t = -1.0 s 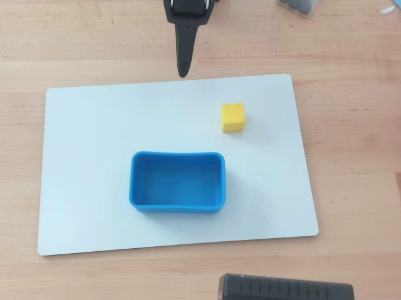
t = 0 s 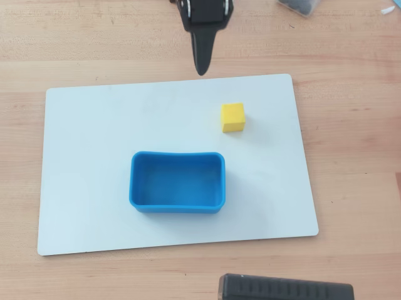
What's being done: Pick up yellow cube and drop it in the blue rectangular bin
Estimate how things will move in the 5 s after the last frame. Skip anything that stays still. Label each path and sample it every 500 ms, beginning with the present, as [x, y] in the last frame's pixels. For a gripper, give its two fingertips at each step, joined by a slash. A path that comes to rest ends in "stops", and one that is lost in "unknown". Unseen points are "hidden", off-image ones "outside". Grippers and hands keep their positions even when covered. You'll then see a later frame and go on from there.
yellow cube: [233, 118] [233, 118] [233, 118] [233, 118] [233, 118] [233, 118] [232, 117] [230, 115] [224, 115] [213, 121] [185, 154]
gripper: [204, 80]/[204, 80] [229, 103]/[229, 103] [242, 111]/[242, 103] [230, 111]/[232, 86] [227, 107]/[229, 81] [238, 114]/[237, 88] [236, 118]/[236, 93] [232, 120]/[232, 108] [229, 111]/[229, 99] [225, 119]/[226, 107] [184, 163]/[187, 151]

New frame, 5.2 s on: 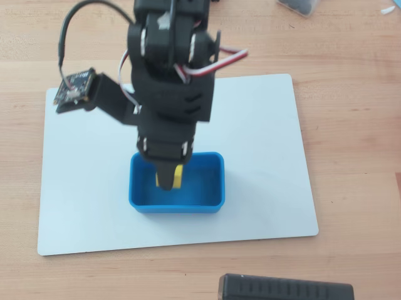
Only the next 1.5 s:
yellow cube: [169, 174] [168, 191] [167, 187] [167, 187]
gripper: [171, 182]/[175, 169] [167, 184]/[174, 164] [167, 153]/[167, 151] [190, 98]/[190, 98]

